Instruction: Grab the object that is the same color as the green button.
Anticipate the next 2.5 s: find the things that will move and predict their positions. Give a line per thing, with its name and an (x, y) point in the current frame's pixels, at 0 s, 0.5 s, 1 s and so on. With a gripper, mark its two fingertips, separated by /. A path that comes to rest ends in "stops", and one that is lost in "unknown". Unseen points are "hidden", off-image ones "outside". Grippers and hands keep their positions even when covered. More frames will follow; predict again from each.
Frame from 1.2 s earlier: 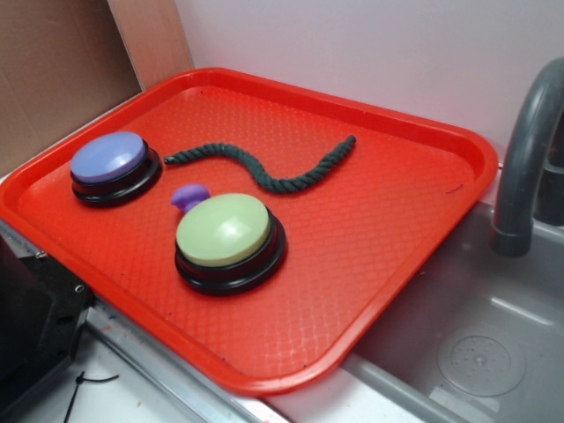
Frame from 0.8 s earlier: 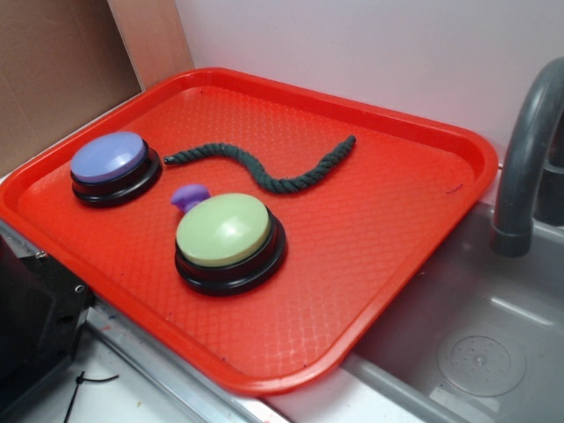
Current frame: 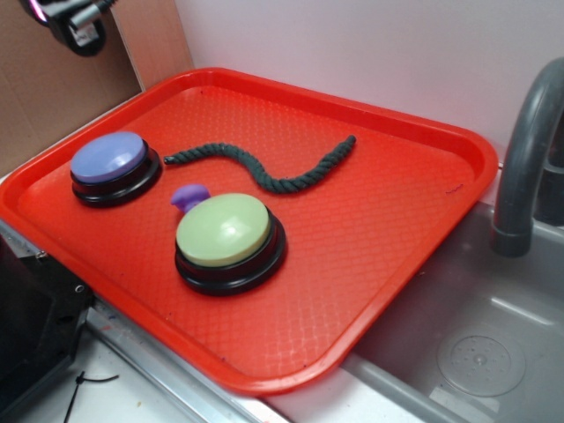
robot's right gripper: (64, 26)/(97, 48) (130, 77)/(153, 99) (172, 130)/(196, 155) (192, 156)/(210, 175) (199, 160)/(208, 170) (181, 121)/(190, 127)

